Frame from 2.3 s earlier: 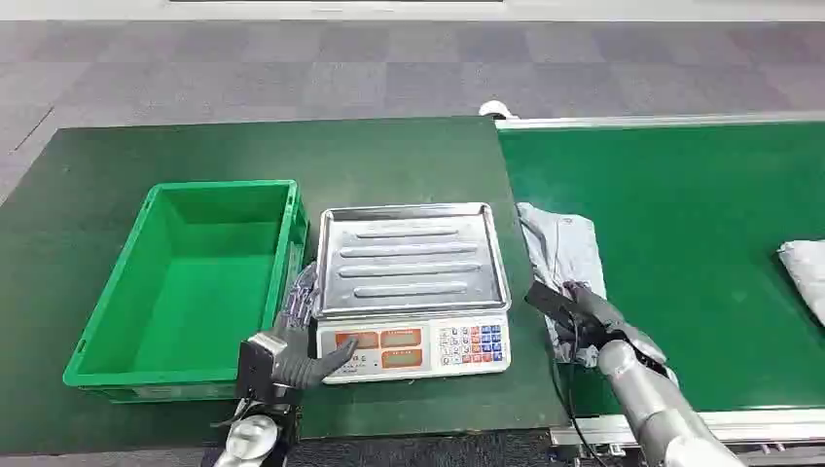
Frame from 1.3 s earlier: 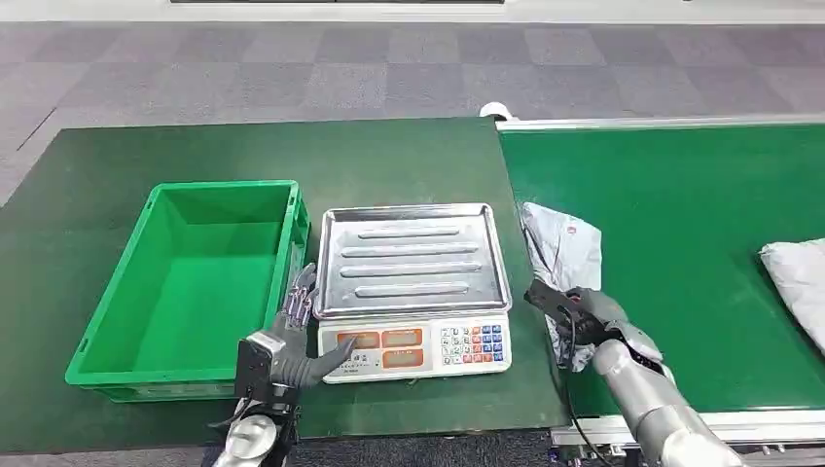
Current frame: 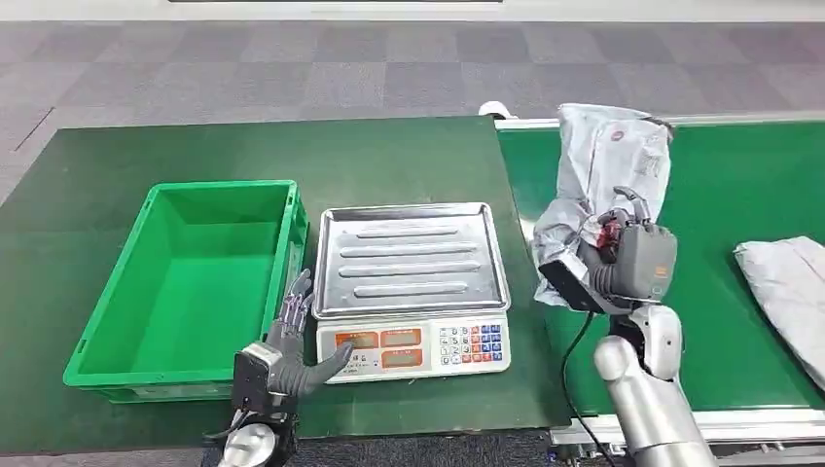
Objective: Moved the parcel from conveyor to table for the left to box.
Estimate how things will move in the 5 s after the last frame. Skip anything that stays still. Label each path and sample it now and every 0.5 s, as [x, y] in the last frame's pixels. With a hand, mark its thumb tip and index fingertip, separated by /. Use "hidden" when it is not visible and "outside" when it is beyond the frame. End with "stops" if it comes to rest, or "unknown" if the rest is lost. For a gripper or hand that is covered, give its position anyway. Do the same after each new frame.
crumpled grey parcel bag: [602, 204] [550, 203] [483, 222] [448, 236] [435, 247] [436, 243] [443, 245] stops
flat grey parcel bag with red print: [799, 310] [795, 314] [791, 318] [785, 321] [777, 323] [770, 324] [763, 324] [755, 324] [747, 324] [739, 324] [727, 324]
left robot hand: [351, 343]/[307, 271] [327, 319]/[265, 254] [297, 288]/[213, 233] [284, 279]/[189, 228] [281, 284]/[185, 234] [283, 285]/[189, 235] [289, 284]/[198, 232] [296, 277]/[207, 223] [310, 254]/[222, 193] [378, 256]/[333, 199] [472, 286]/[464, 249]
right robot hand: [584, 245]/[616, 190] [536, 239]/[561, 187] [480, 242]/[488, 196] [452, 248]/[451, 206] [442, 256]/[437, 215] [446, 247]/[450, 201] [470, 235]/[487, 181] [505, 217]/[541, 156] [569, 191]/[646, 127] [580, 212]/[658, 148] [545, 252]/[601, 192]

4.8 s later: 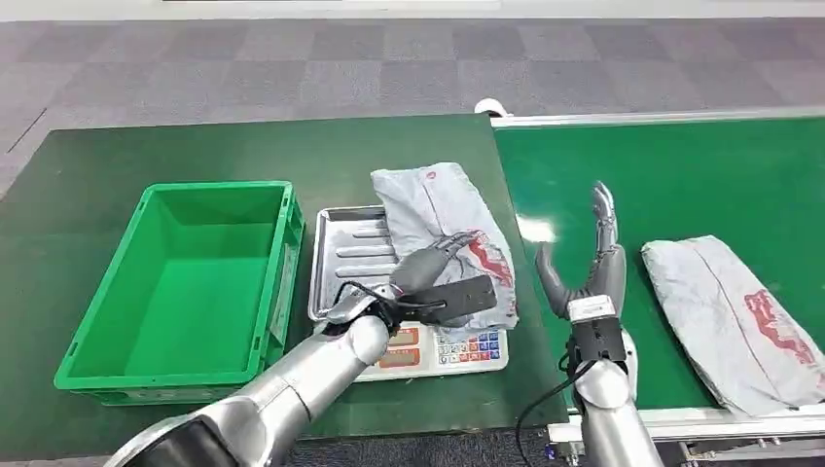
crumpled grey parcel bag: [447, 245] [444, 231] [434, 209] [421, 208] [481, 278] [501, 328] [419, 224] [314, 173] [210, 144] [138, 215] [178, 226]
flat grey parcel bag with red print: [731, 324] [723, 324] [716, 325] [708, 327] [698, 329] [685, 329] [677, 329] [667, 330] [656, 332] [643, 329] [633, 330]
steel weighing tray: [407, 259] [407, 253] [406, 240] [414, 231] [443, 275] [455, 291] [459, 311] [458, 315] stops
left robot hand: [467, 279]/[477, 233] [467, 281]/[456, 244] [458, 271]/[440, 233] [452, 275]/[435, 232] [486, 335]/[485, 300] [495, 372]/[498, 340] [441, 287]/[430, 244] [360, 243]/[332, 200] [276, 217]/[232, 178] [210, 232]/[169, 206] [200, 249]/[129, 188]
right robot hand: [544, 245]/[598, 183] [549, 254]/[605, 196] [553, 256]/[611, 200] [553, 255]/[613, 198] [553, 256]/[613, 198] [570, 269]/[630, 211] [575, 272]/[636, 215] [572, 269]/[635, 215] [569, 264]/[632, 214] [579, 277]/[641, 226] [575, 279]/[635, 226]

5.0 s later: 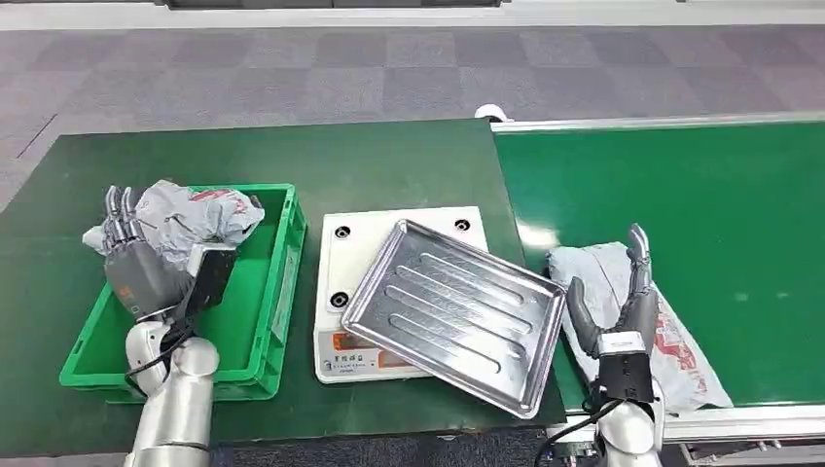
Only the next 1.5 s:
crumpled grey parcel bag: [178, 226] [199, 253] stops
flat grey parcel bag with red print: [633, 330] [624, 331] [615, 332] [608, 332]
left robot hand: [200, 249]/[129, 188] [193, 256]/[109, 209] [237, 281]/[194, 210] [342, 301]/[331, 215]
right robot hand: [575, 279]/[635, 226] [574, 277]/[634, 222] [569, 271]/[627, 215] [563, 267]/[619, 209]

